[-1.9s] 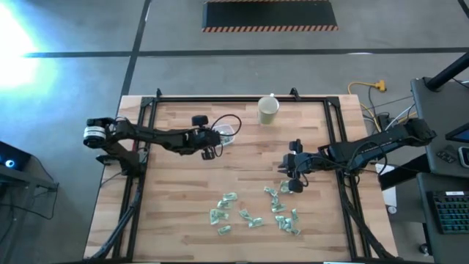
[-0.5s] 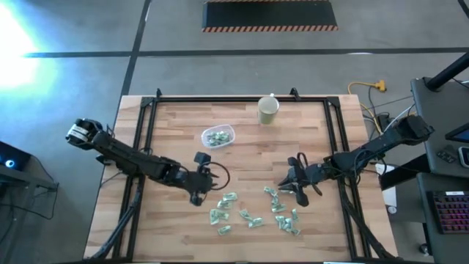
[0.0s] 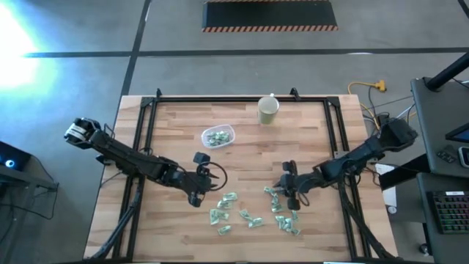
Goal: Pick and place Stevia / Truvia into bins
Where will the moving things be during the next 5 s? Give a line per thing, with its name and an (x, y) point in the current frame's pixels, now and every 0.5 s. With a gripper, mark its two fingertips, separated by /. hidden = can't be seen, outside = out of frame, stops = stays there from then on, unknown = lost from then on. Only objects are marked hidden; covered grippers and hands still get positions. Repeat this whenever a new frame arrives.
green sweetener packet: (270, 191) (270, 191) (270, 191) (267, 190) (253, 173) (241, 148) (228, 135) (221, 134) stops
robot's left gripper: (218, 178)/(217, 184) (218, 178)/(217, 184) (217, 178)/(216, 184) (217, 178)/(216, 184) (213, 173)/(213, 179) (200, 166)/(201, 172) (199, 166)/(199, 171) (199, 167)/(199, 173) (199, 167)/(199, 173) (201, 168)/(202, 173) (212, 175)/(212, 180)
robot's right gripper: (273, 191)/(273, 188) (271, 195)/(270, 187) (270, 192)/(270, 188) (268, 191)/(268, 189) (252, 173)/(253, 172) (239, 148)/(239, 147) (229, 136)/(229, 135) (224, 127)/(225, 126) (224, 129)/(225, 128) (225, 134)/(226, 129) (245, 150)/(245, 145)

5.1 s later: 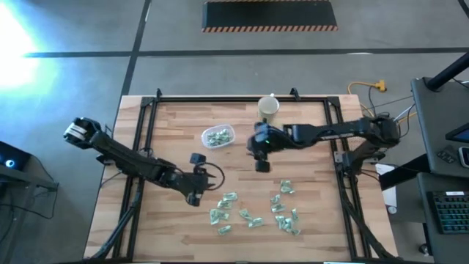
green sweetener packet: (230, 197) (230, 197) (230, 197) (230, 196) (230, 194) (230, 192) (231, 190) (229, 172) (216, 142) (216, 135) (219, 134)
green sweetener packet: (224, 205) (225, 205) (225, 205) (225, 203) (226, 200) stops
robot's left gripper: (216, 178)/(215, 183) (228, 190)/(227, 195) (231, 195)/(230, 201) (230, 195)/(229, 200) (229, 192)/(228, 197) (229, 190)/(229, 193) (230, 189)/(230, 189) (228, 171)/(228, 172) (216, 141)/(216, 142) (212, 134)/(212, 134) (217, 133)/(217, 134)
robot's right gripper: (248, 155)/(248, 150) (267, 168)/(266, 164) stops

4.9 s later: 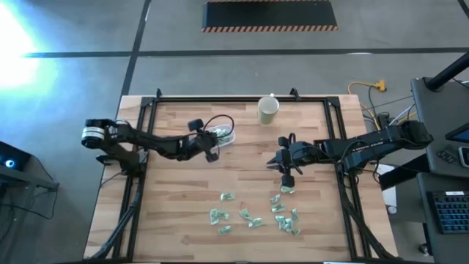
robot's left gripper: (216, 134)/(216, 134) (216, 130)/(219, 135) (216, 143)/(217, 148) (216, 146)/(218, 151) stops
robot's right gripper: (267, 167)/(267, 165) (268, 167)/(268, 165) (276, 181)/(276, 179) (283, 183)/(283, 180) (285, 182)/(286, 178) (285, 184)/(285, 177) (284, 185)/(285, 178) (284, 184)/(284, 177) (284, 184)/(284, 177) stops

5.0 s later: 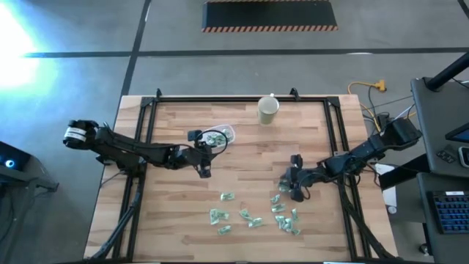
green sweetener packet: (284, 183) (281, 181) (271, 175) (255, 161) (235, 141) (222, 134) (218, 136) stops
green sweetener packet: (285, 188) (283, 187) (277, 185) stops
robot's left gripper: (216, 147)/(217, 153) (216, 147)/(217, 153) (216, 147)/(217, 153) (215, 147)/(217, 152) (203, 155)/(204, 161) (199, 162)/(199, 169) (199, 163)/(199, 169) (199, 163)/(199, 169) (207, 168)/(207, 174) (219, 185)/(218, 191) (226, 192)/(225, 198)
robot's right gripper: (281, 182)/(281, 178) (278, 180)/(278, 180) (270, 178)/(270, 178) (255, 152)/(255, 152) (232, 138)/(232, 138) (220, 132)/(220, 132) (222, 132)/(222, 132) (222, 133)/(223, 128) (242, 155)/(241, 151) (264, 169)/(264, 165) (274, 169)/(274, 165)

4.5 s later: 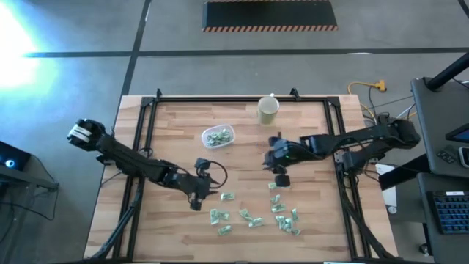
green sweetener packet: (227, 197) (227, 197) (228, 197) (228, 197) (228, 196) (230, 194) (231, 193) (228, 169) (224, 145) (223, 139) (224, 136)
robot's left gripper: (219, 185)/(218, 191) (226, 192)/(225, 198) (229, 195)/(228, 201) (228, 195)/(227, 201) (228, 193)/(226, 199) (228, 192)/(227, 197) (229, 194)/(228, 194) (226, 167)/(226, 168) (220, 142)/(220, 142) (219, 134)/(219, 135) (221, 132)/(222, 132)
robot's right gripper: (264, 169)/(264, 165) (274, 169)/(274, 165) stops

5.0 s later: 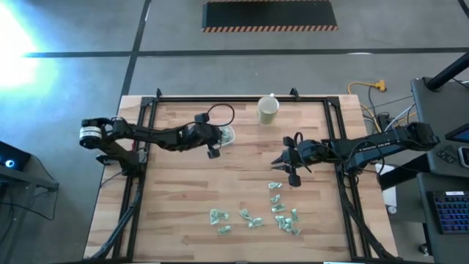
robot's left gripper: (221, 132)/(222, 132) (222, 131)/(222, 131) (222, 131)/(222, 132) (221, 131)/(223, 136) (224, 155)/(224, 160) (224, 170)/(223, 175) stops
robot's right gripper: (272, 168)/(272, 165) (271, 168)/(271, 165) (271, 169)/(270, 166) (271, 169)/(270, 166) (274, 185)/(274, 182) (275, 186)/(275, 183) (276, 189)/(275, 186) (276, 189)/(275, 184) (278, 190)/(277, 183) (279, 186)/(278, 181) (278, 183)/(278, 183)

